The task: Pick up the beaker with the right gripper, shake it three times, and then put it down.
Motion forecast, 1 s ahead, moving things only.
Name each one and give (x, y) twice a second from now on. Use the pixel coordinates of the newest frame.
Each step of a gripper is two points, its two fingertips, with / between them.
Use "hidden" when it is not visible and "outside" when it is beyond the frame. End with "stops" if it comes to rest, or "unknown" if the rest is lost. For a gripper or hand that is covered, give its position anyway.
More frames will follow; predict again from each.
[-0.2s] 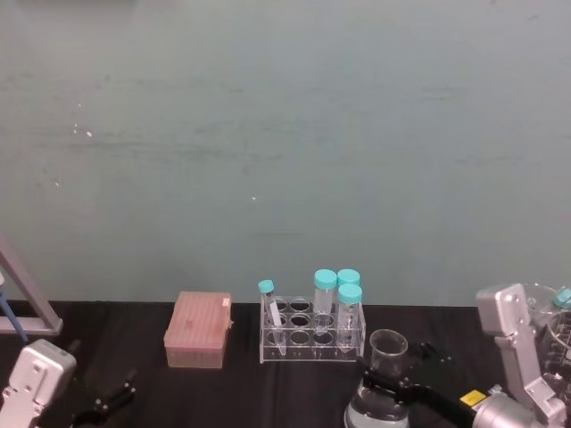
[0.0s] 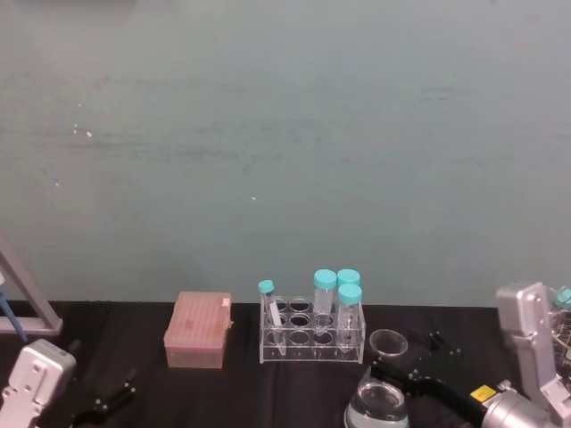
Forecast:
robot's right gripper: (368, 354)/(411, 333) (396, 311)/(442, 292) (449, 319)/(501, 314)

